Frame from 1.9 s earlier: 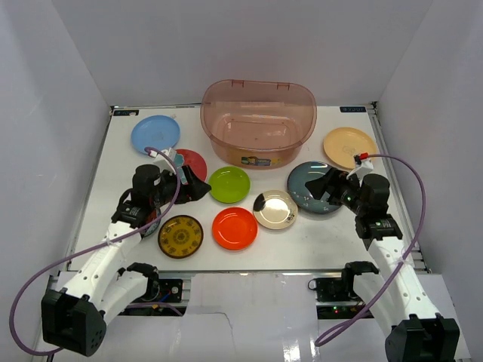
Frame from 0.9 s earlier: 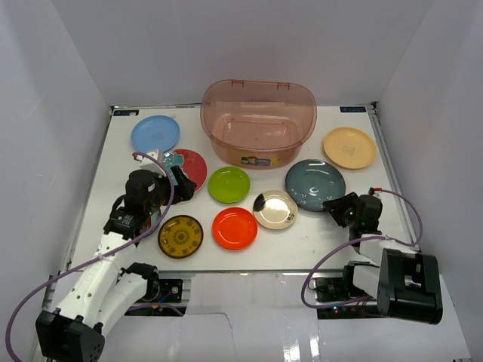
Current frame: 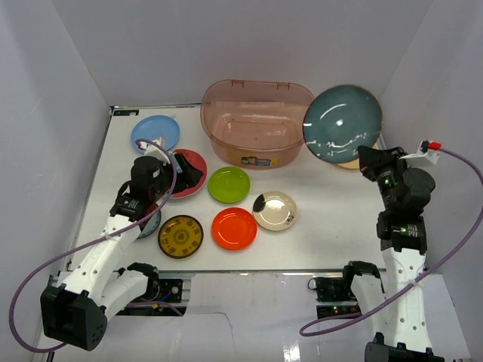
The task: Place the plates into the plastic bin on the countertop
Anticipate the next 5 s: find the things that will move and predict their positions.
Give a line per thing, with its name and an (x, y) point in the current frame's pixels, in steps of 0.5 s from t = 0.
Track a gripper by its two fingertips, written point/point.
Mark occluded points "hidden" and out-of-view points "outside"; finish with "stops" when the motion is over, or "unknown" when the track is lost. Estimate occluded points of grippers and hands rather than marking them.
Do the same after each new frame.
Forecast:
dark teal plate: (343, 124) (263, 92) (253, 128) (256, 133) stops
red plate with teal flower: (179, 173) (179, 173) (179, 173) (181, 173) (186, 172) (185, 166) (174, 134) (229, 100) (254, 120) (252, 129) (252, 133)
robot's left gripper: (184, 178)/(202, 173) (154, 170)/(168, 158) (140, 183)/(154, 171) (156, 178)/(163, 173) (163, 177)/(164, 175) (162, 170)/(162, 169) (148, 142)/(149, 141) (202, 97)/(203, 97) (233, 113)/(234, 112) (231, 123)/(244, 118) (224, 116)/(243, 115)
robot's right gripper: (360, 146)/(360, 147) (290, 95)/(290, 95) (271, 124)/(274, 125) (266, 106)/(283, 111) (272, 158)/(287, 158) (285, 174)/(302, 173) (301, 174)/(314, 176) (310, 176)/(311, 176) (313, 174)/(315, 175) (337, 171)/(352, 183) (358, 160)/(370, 176)

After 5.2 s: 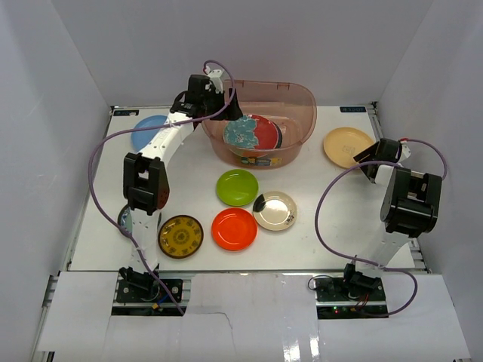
pale yellow plate: (349, 148) (342, 126) (319, 72) (261, 128) (254, 133) stops
light blue plate: (155, 135) (155, 135) (155, 135) (156, 134) (159, 124) (181, 94) (261, 97) (262, 131) (255, 131) stops
cream plate with black patch: (275, 210) (275, 210) (275, 210) (275, 210) (275, 210) (275, 210) (275, 211) (275, 215) (282, 179) (269, 121) (259, 130)
robot's left gripper: (223, 114)/(242, 115) (201, 111)/(223, 108) (139, 162)/(149, 143) (137, 157)/(145, 139) (143, 146)/(143, 146) (158, 102)/(158, 102) (239, 105)/(239, 105) (237, 118)/(247, 115) (201, 119)/(216, 114) (138, 186)/(152, 173) (119, 225)/(127, 206)
robot's right gripper: (358, 159)/(368, 171) (371, 146)/(371, 146) (330, 72)/(330, 72) (282, 114)/(292, 116) (280, 117)/(295, 116) (289, 189)/(302, 190) (290, 213)/(300, 214) (295, 213)/(296, 213) (306, 180)/(306, 180) (290, 113)/(290, 113) (271, 107)/(287, 109)

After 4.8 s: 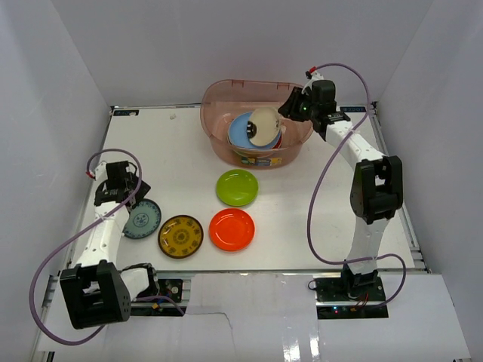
small blue patterned plate: (140, 219) (140, 218) (141, 212) (145, 202) (197, 135) (257, 99) (259, 125) (258, 133) stops
orange plate: (232, 229) (232, 229) (232, 229) (232, 229) (235, 233) (256, 187) (272, 139) (268, 128) (265, 130) stops
lime green plate: (237, 187) (237, 187) (237, 187) (237, 187) (237, 187) (237, 187) (237, 187) (237, 187) (237, 187) (239, 186) (231, 150)
robot's left gripper: (130, 205)/(143, 190) (121, 236)/(127, 216) (139, 237)/(141, 220) (140, 219)/(140, 219) (156, 153)/(156, 153) (240, 105)/(240, 105) (234, 112)/(251, 104) (197, 157)/(216, 151) (209, 192)/(224, 184) (222, 187)/(222, 187) (209, 164)/(209, 164)
robot's right gripper: (279, 110)/(285, 111) (266, 114)/(281, 115) (253, 189)/(266, 184) (252, 224)/(265, 222) (248, 225)/(248, 225) (276, 183)/(276, 183) (299, 140)/(299, 140) (284, 118)/(285, 119) (275, 128)/(289, 128) (254, 212)/(265, 209) (231, 243)/(243, 238)

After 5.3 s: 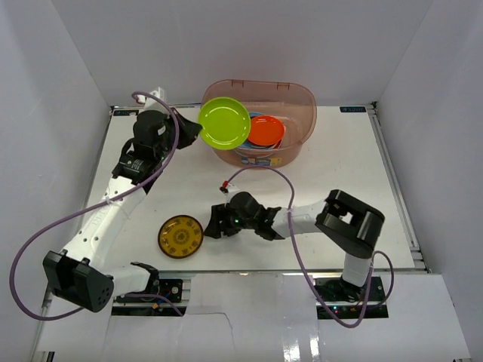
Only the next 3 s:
lime green plate: (224, 123) (238, 110) (252, 103) (256, 127) (258, 128) stops
yellow patterned brown-rimmed plate: (180, 237) (186, 245) (228, 193) (269, 130) (263, 129) stops
robot's left gripper: (201, 126)/(201, 126) (216, 110)/(216, 110) (233, 102)/(233, 102) (222, 106)/(241, 99) (196, 125)/(218, 121) (188, 153)/(209, 150) (181, 173)/(202, 171)
robot's right gripper: (204, 232)/(216, 228) (201, 231)/(201, 231) (244, 190)/(244, 190) (294, 123)/(294, 123) (275, 114)/(287, 118) (283, 114)/(301, 116) (309, 182)/(329, 180)

